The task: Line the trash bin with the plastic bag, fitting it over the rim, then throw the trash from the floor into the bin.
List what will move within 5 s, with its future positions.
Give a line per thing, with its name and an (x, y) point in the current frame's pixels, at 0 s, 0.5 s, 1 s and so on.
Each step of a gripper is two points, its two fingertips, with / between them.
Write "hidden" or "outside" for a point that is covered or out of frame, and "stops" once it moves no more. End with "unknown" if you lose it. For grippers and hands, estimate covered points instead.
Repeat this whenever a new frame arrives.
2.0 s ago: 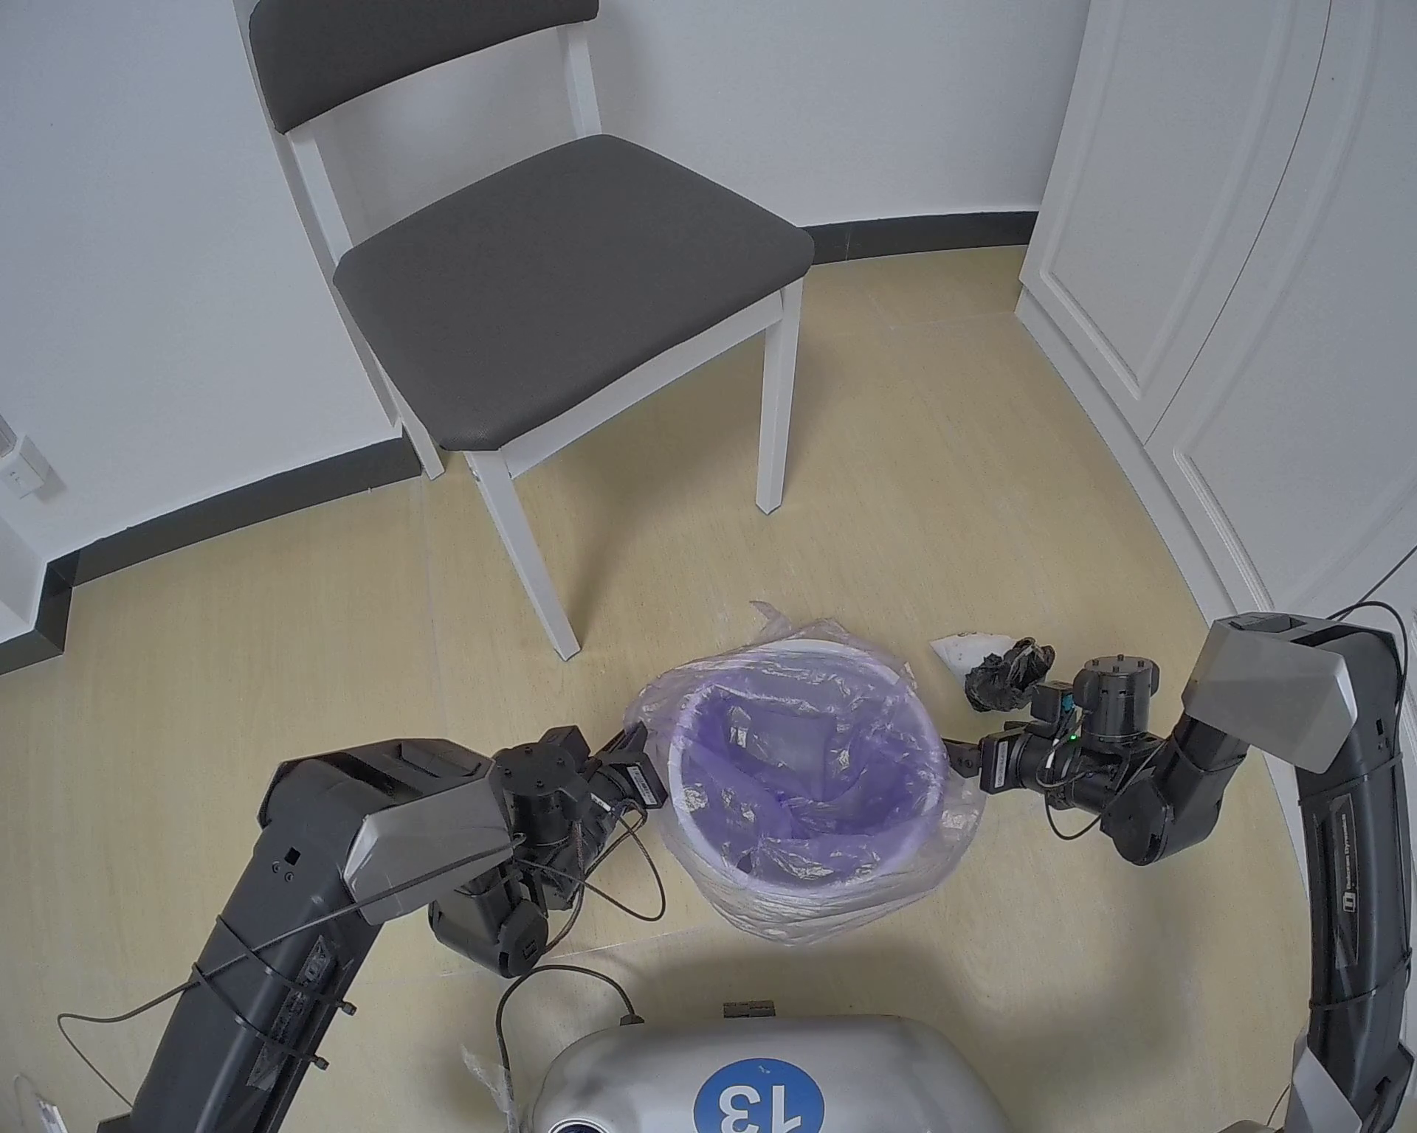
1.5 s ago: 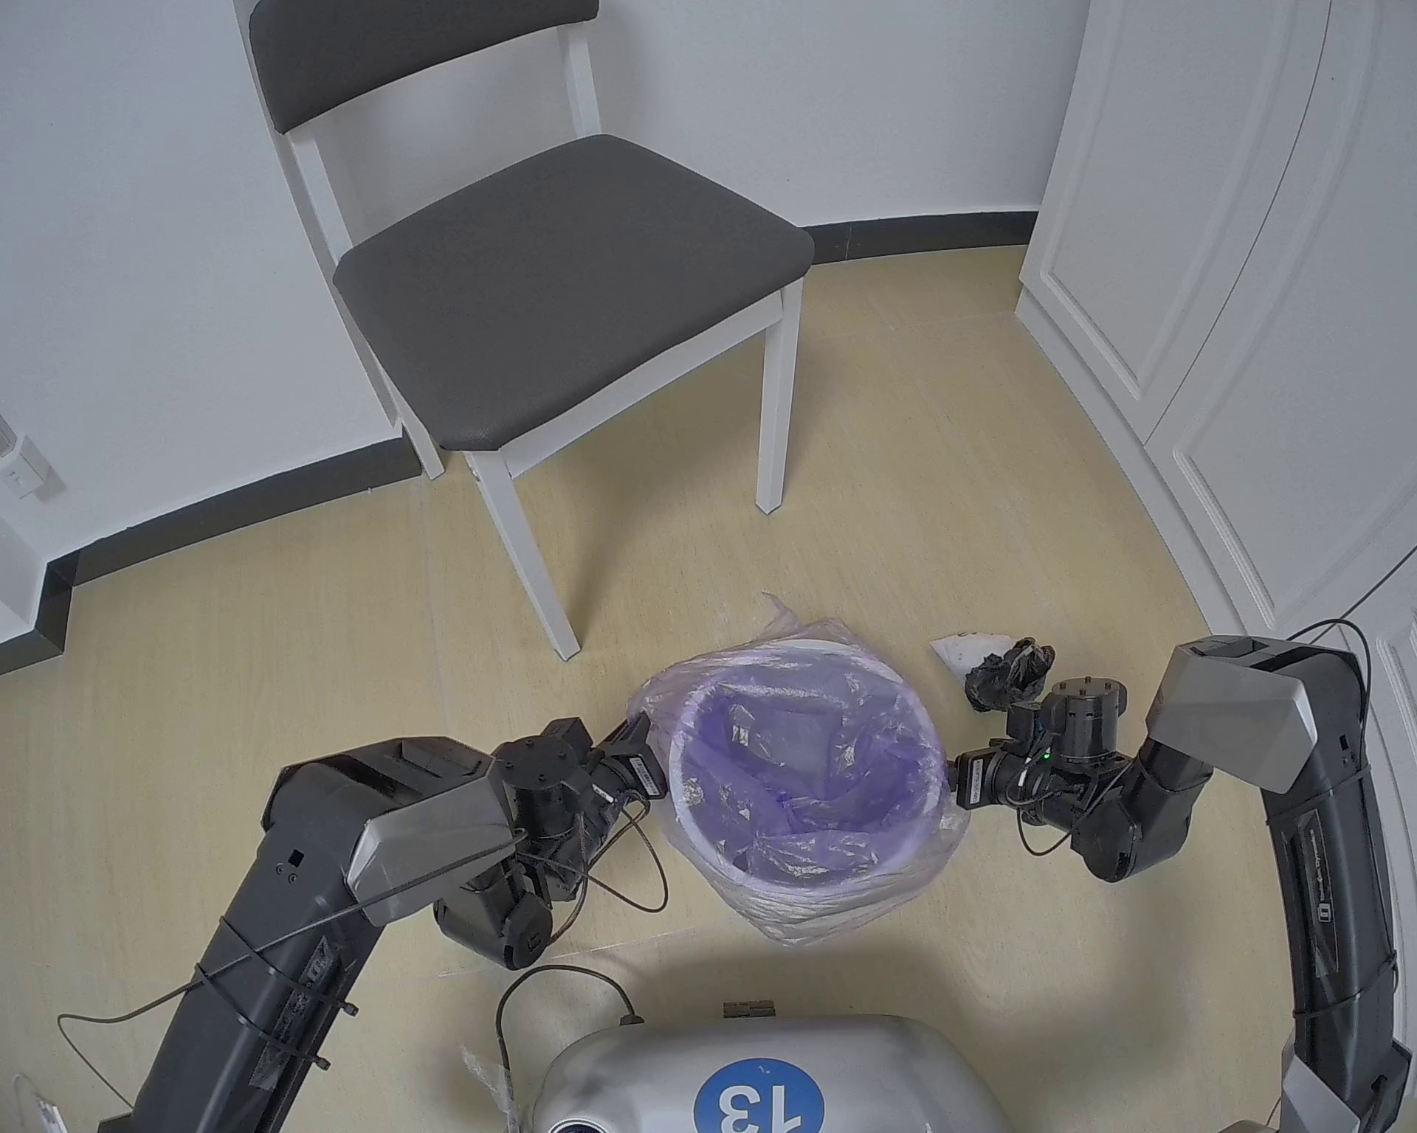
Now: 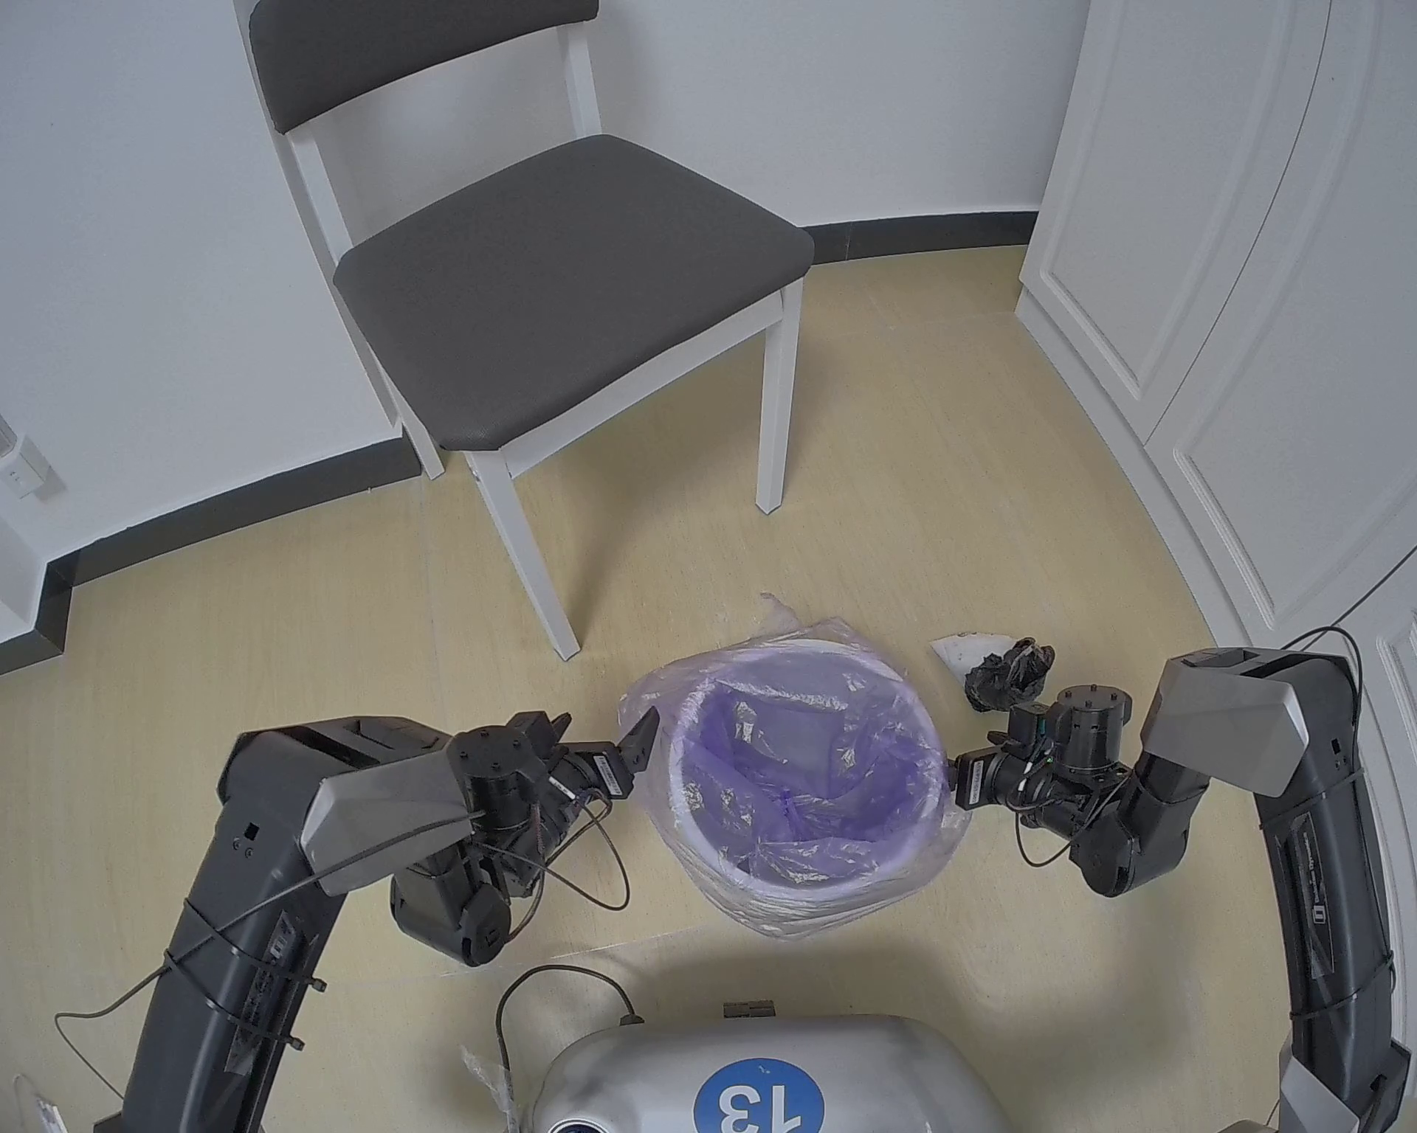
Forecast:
white printed wrapper: (974, 657) (974, 657) (974, 657) (974, 657) (974, 657) (974, 657) (974, 657) (972, 655) (928, 631) (883, 607) (843, 638)
crumpled black plastic: (1010, 675) (1010, 675) (1010, 675) (1010, 675) (1010, 675) (1010, 675) (1010, 675) (1005, 677) (976, 651) (947, 624) (920, 648)
robot's left gripper: (573, 723)/(657, 723) (541, 720)/(627, 740) (536, 711)/(623, 731) (537, 705)/(624, 725) (536, 684)/(628, 712) (530, 671)/(628, 709) (538, 692)/(636, 731) (541, 695)/(638, 734) (540, 698)/(637, 738) (537, 693)/(634, 733) (526, 677)/(625, 716)
robot's right gripper: (915, 754)/(988, 740) (941, 777)/(1015, 745) (967, 737)/(1041, 702) (1024, 625)/(1101, 596) (1042, 599)/(1119, 599) (1049, 603)/(1130, 595) (977, 658)/(1051, 665) (968, 669)/(1026, 681) (1030, 637)/(1035, 638) (1019, 570)/(1024, 570) (923, 703)/(928, 699)

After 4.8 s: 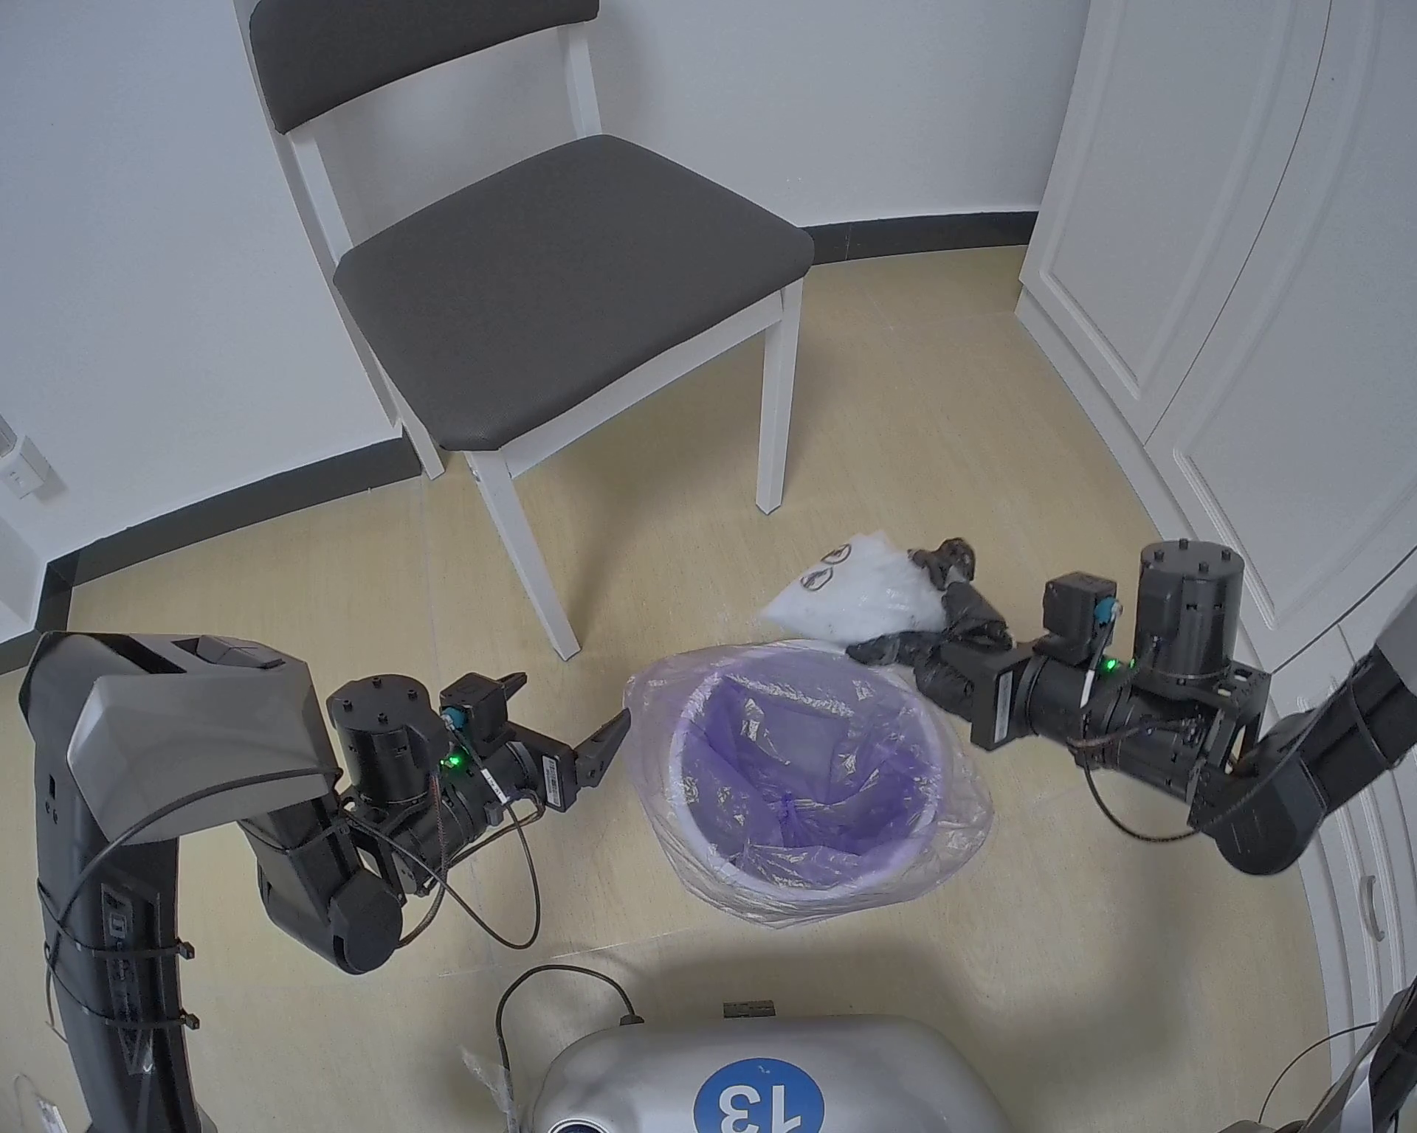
white printed wrapper: (857, 593) (822, 706) (811, 776) (789, 786) (779, 783) (774, 782) (771, 783) (770, 787) (780, 802) stops
crumpled black plastic: (930, 609) (904, 708) (881, 774) (857, 784) (842, 783) (833, 785) (829, 789) (828, 795) (837, 807) stops
robot's left gripper: (528, 681)/(626, 720) (525, 676)/(624, 714) (526, 671)/(625, 709) (526, 670)/(625, 709) (527, 672)/(626, 711) (527, 672)/(626, 712) (527, 672)/(626, 712) (528, 673)/(627, 714) (535, 681)/(633, 722) (571, 710)/(667, 753) (602, 686)/(697, 714)
robot's right gripper: (937, 659)/(943, 656) (917, 761)/(922, 757) (898, 811)/(903, 806) (875, 826)/(880, 821) (862, 813)/(867, 810) (846, 814)/(852, 811) (829, 814)/(834, 811) (801, 838)/(862, 803) (791, 844)/(878, 793) (801, 832)/(891, 778) (857, 762)/(950, 714)

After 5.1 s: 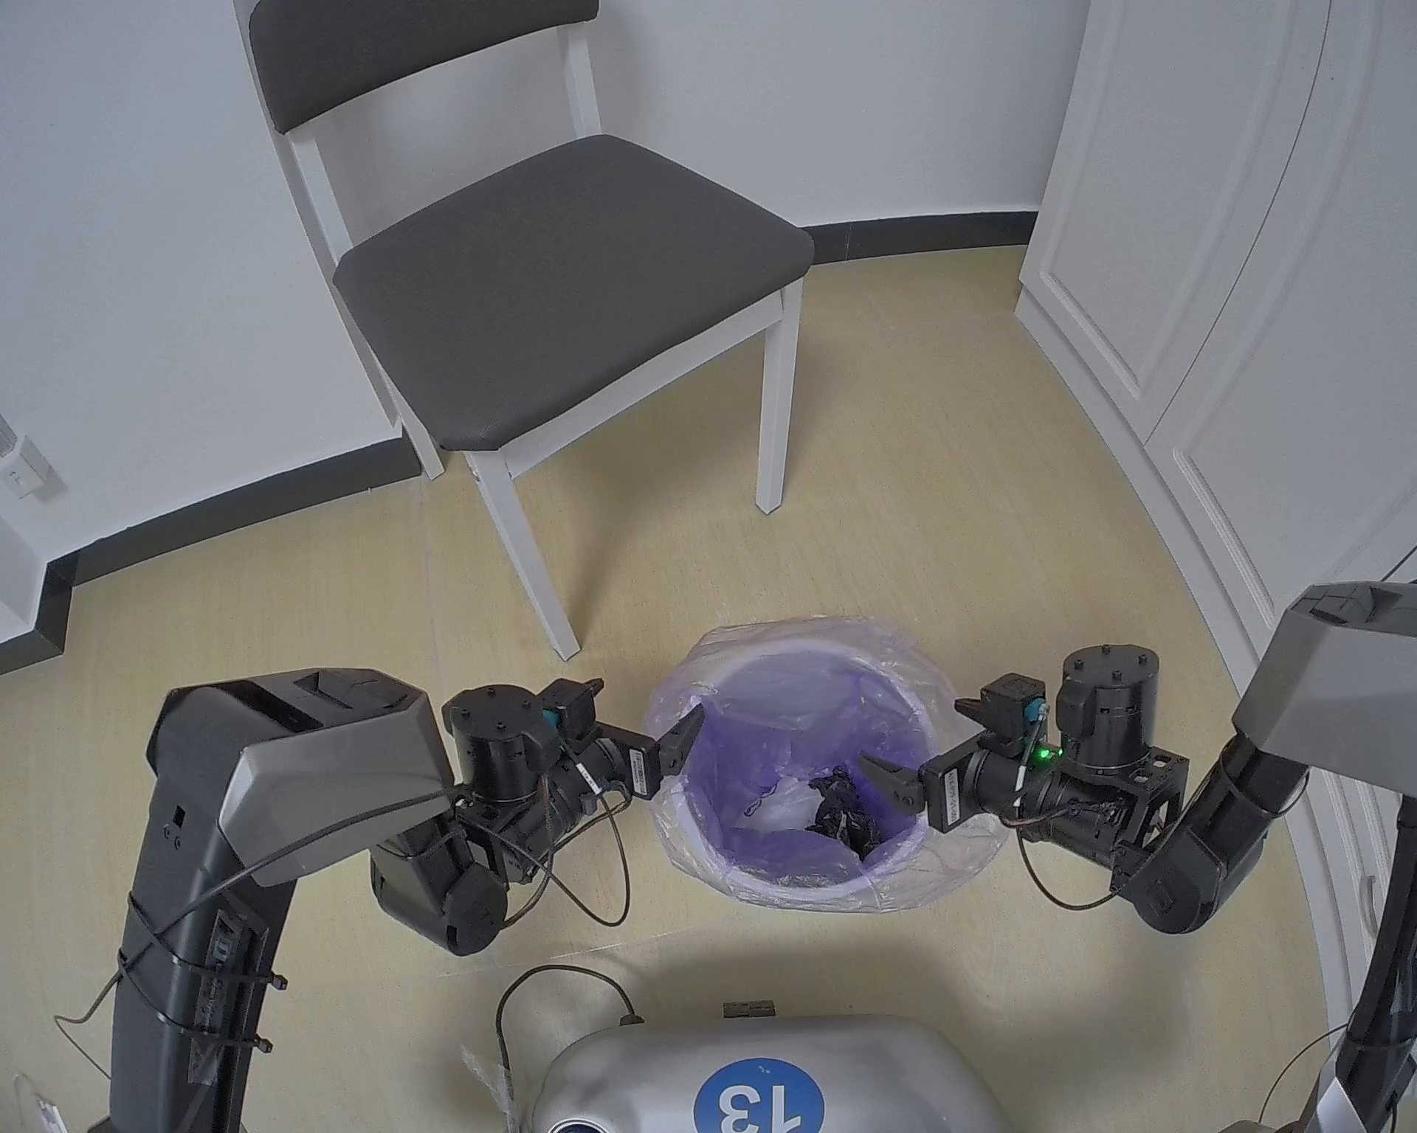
translucent purple plastic bag: (819, 766) (828, 770) (826, 770) (824, 772) (806, 786) stops
robot's left gripper: (611, 685)/(705, 714) (643, 652)/(725, 676) (673, 653)/(677, 654) (662, 658)/(666, 658) (649, 673)/(653, 673) (648, 681)/(652, 681) (571, 690)/(653, 696) (545, 705)/(627, 717) (504, 706)/(589, 720) (469, 652)/(567, 672) (349, 535)/(462, 551)
robot's right gripper: (868, 751)/(961, 704) (897, 723)/(988, 679) (938, 760)/(1022, 706) (967, 774)/(1045, 719) (939, 800)/(1015, 750) (928, 822)/(1003, 772) (928, 824)/(1003, 774) (934, 819)/(1008, 769) (984, 758)/(1060, 712) (1015, 683)/(1097, 667) (1114, 452)/(1199, 474)

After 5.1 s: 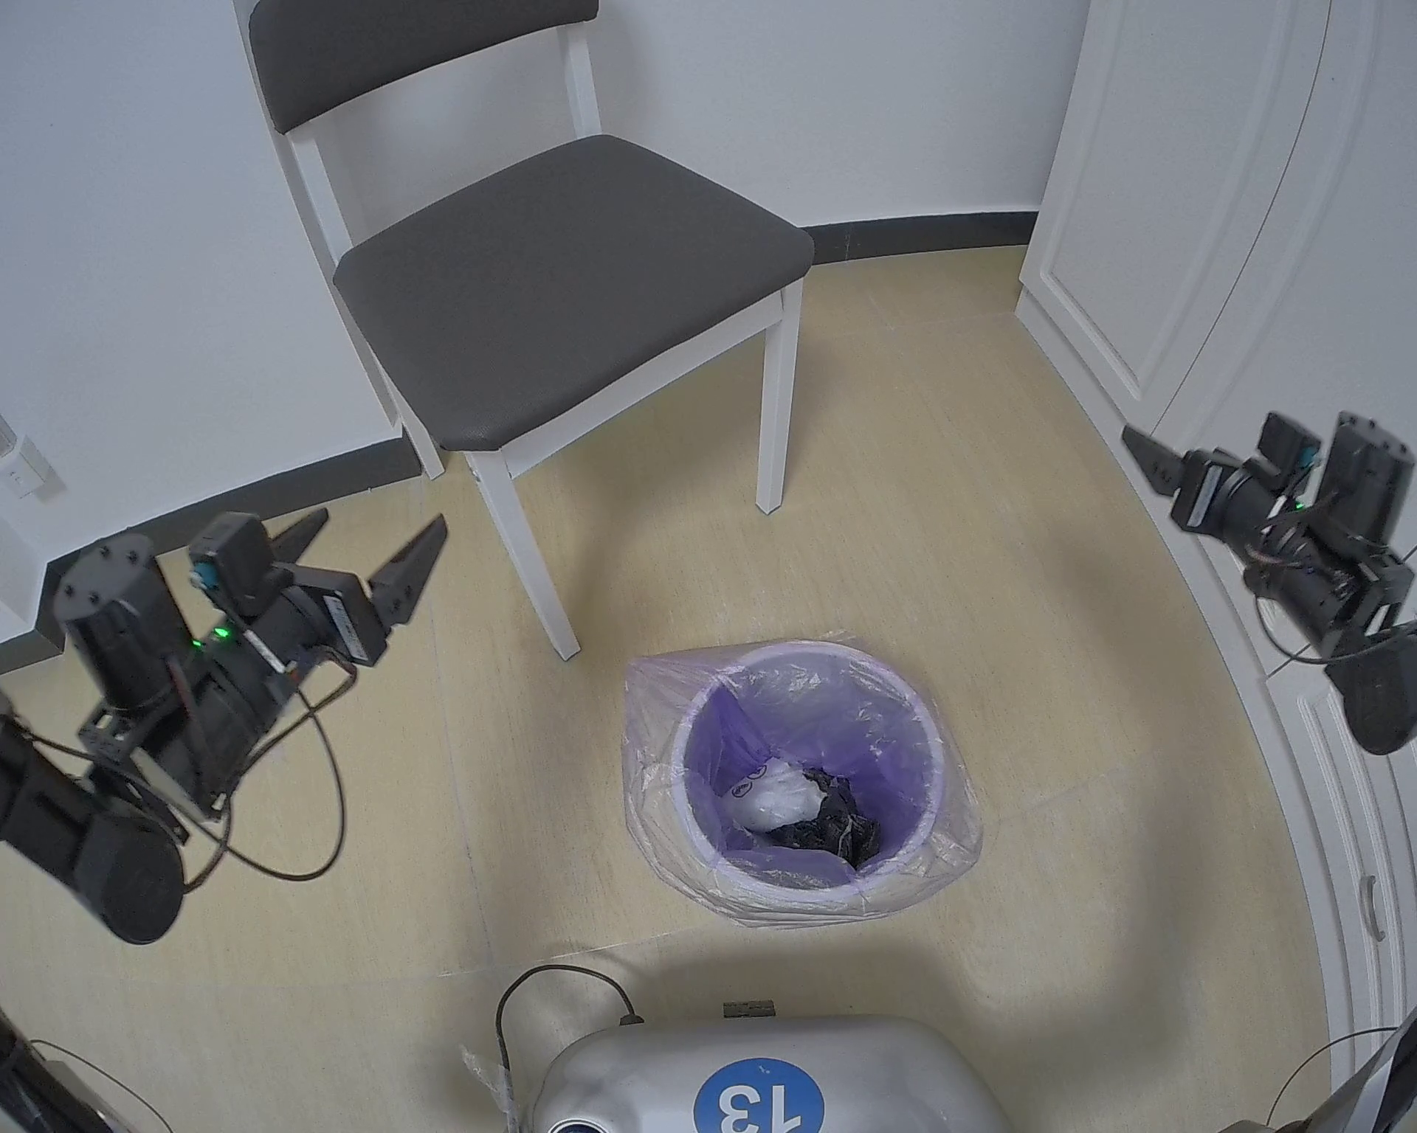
robot's left gripper: (311, 508)/(424, 520) (151, 435)/(250, 431) (6, 281)/(76, 242) outside outside outside outside/(38, 949) (65, 938)/(157, 987) (37, 937)/(123, 961) (47, 942)/(137, 971) (30, 939)/(110, 951)
robot's right gripper: (1148, 410)/(1233, 438) (1251, 382)/(1335, 405) (1405, 307)/outside outside outside outside outside outside (1355, 935)/outside (1330, 957)/(1410, 894) (1343, 943)/(1416, 899)

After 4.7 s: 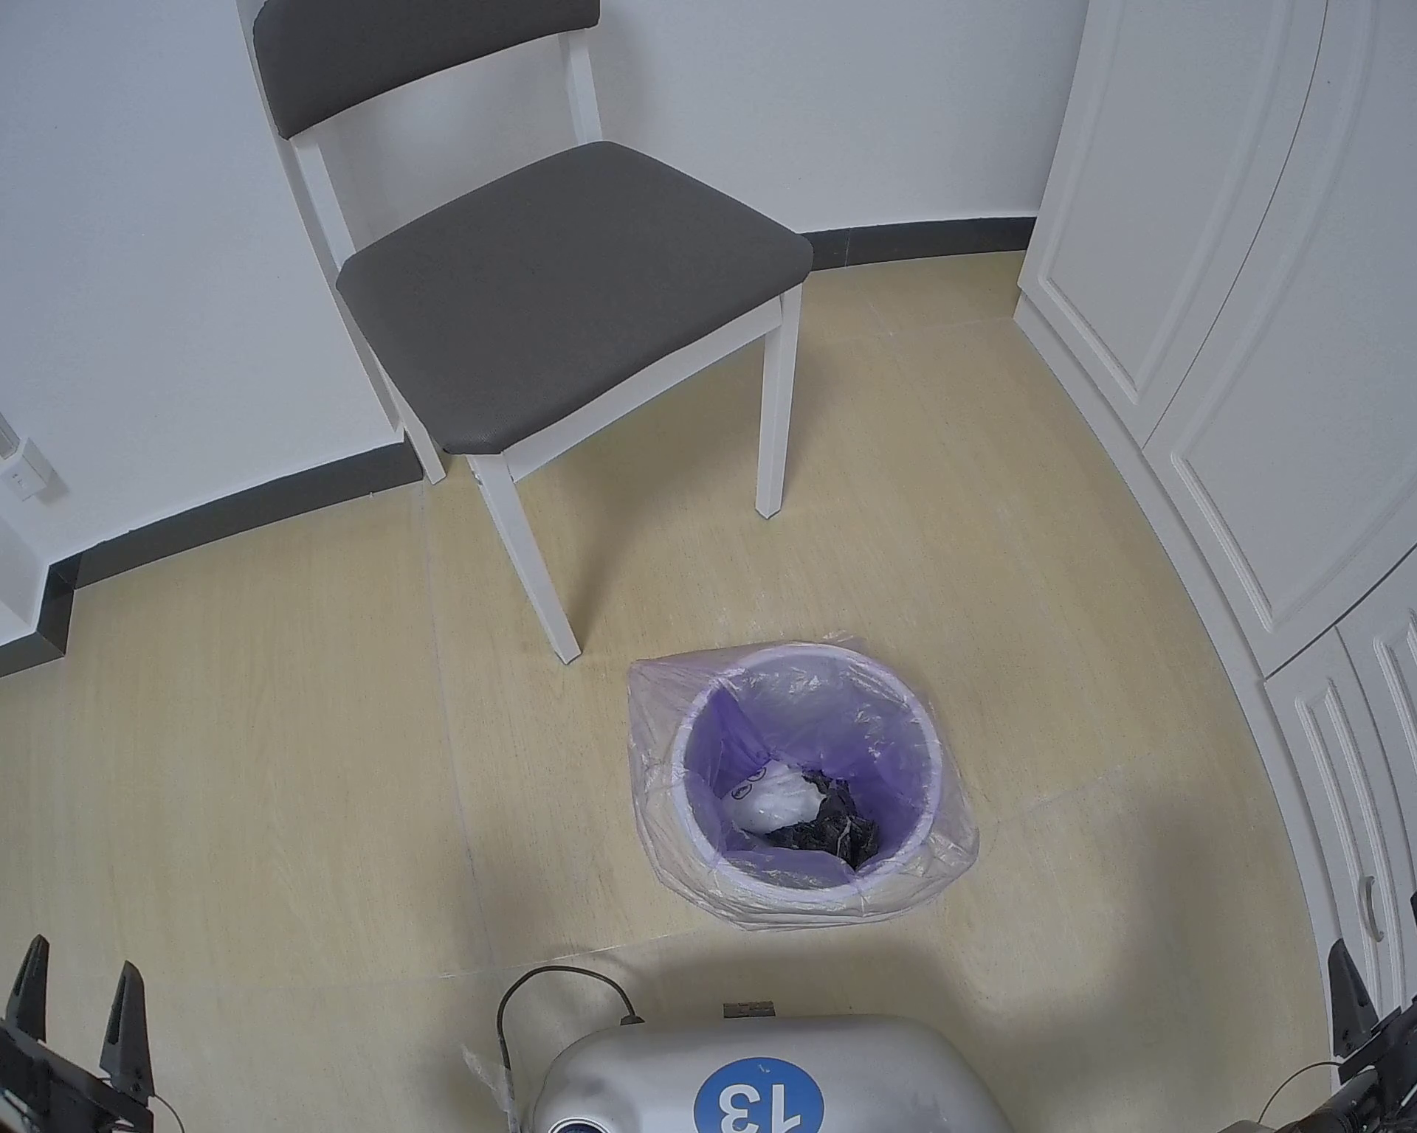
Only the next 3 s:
robot's left gripper: (46, 943)/(135, 970) (55, 943)/(147, 979) (76, 947)/(184, 1009) stops

